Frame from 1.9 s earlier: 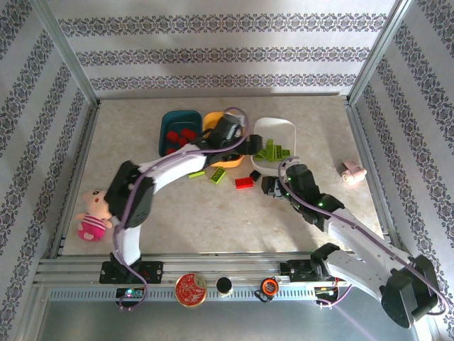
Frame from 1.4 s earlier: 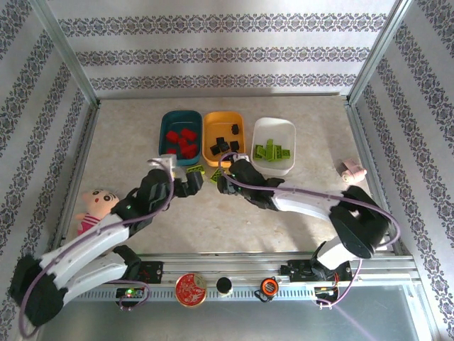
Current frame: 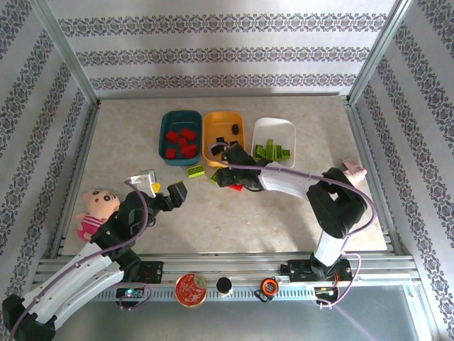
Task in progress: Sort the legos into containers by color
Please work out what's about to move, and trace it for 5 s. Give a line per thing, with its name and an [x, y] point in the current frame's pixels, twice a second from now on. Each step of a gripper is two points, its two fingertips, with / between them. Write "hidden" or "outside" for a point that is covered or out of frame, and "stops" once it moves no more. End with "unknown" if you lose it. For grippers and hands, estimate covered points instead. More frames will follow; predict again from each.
red lego brick: [236, 185] [233, 191] hidden hidden [175, 146] stops
green lego brick: [218, 175] [218, 175] [218, 175] [218, 175] [218, 175] [218, 175] [217, 177] hidden [277, 137] [283, 154] [285, 159]
robot's left gripper: [160, 184]/[183, 183] [160, 185]/[183, 184] [155, 187]/[178, 185] [151, 189]/[175, 187] [158, 186]/[183, 185] [201, 170]/[218, 174] [212, 168]/[225, 173] [218, 178]/[224, 182] [262, 142]/[269, 145] [268, 142]/[282, 146] [229, 140]/[252, 145]
robot's right gripper: [221, 178]/[237, 174] [225, 193]/[234, 187] [194, 164]/[199, 161] [173, 137]/[184, 135] [189, 135]/[205, 132] [245, 159]/[261, 160] [258, 156]/[274, 158] [263, 156]/[279, 158] [276, 166]/[292, 170] [278, 176]/[294, 181] [260, 184]/[278, 187]

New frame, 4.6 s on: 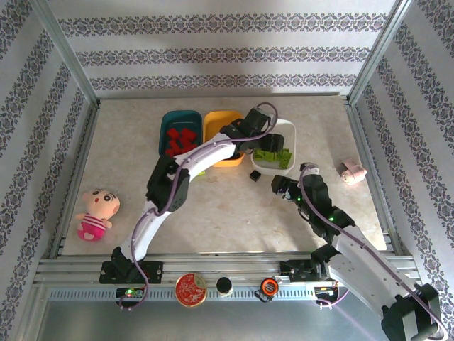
small black lego brick: [255, 175] hidden hidden hidden hidden hidden [236, 141] stops
robot's left gripper: [264, 140]/[279, 143] [215, 152]/[237, 157] [179, 177]/[201, 180] [174, 182]/[197, 185] [171, 183]/[194, 186] [168, 186]/[191, 188] [172, 186]/[197, 188] [158, 176]/[183, 174] [148, 184]/[173, 182] stops
robot's right gripper: [276, 178]/[293, 182] [254, 180]/[272, 183] [249, 174]/[266, 177] [248, 172]/[262, 176] [246, 175]/[254, 176] [228, 140]/[236, 140] [224, 141]/[241, 141] [202, 182]/[219, 174] [189, 183]/[209, 174] [188, 175]/[207, 168] [197, 182]/[210, 177]

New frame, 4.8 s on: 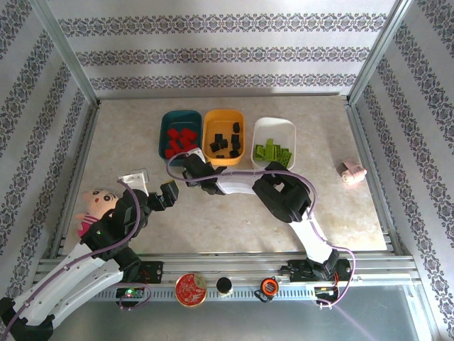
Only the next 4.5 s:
green lego brick: hidden [214, 174] hidden [272, 136] stops
robot's left gripper: [147, 185]/[173, 182] [149, 185]/[175, 182] [152, 183]/[178, 181] [154, 184]/[180, 182] [148, 167]/[176, 165] [122, 164]/[147, 161] [132, 161]/[156, 160] stops
robot's right gripper: [191, 174]/[204, 169] [209, 178]/[222, 173] [267, 144]/[280, 147] [267, 125]/[288, 132] [266, 139]/[290, 144] [277, 141]/[302, 147] [289, 145]/[316, 150] [296, 156]/[322, 157] [298, 153]/[322, 155] [299, 152]/[323, 154]

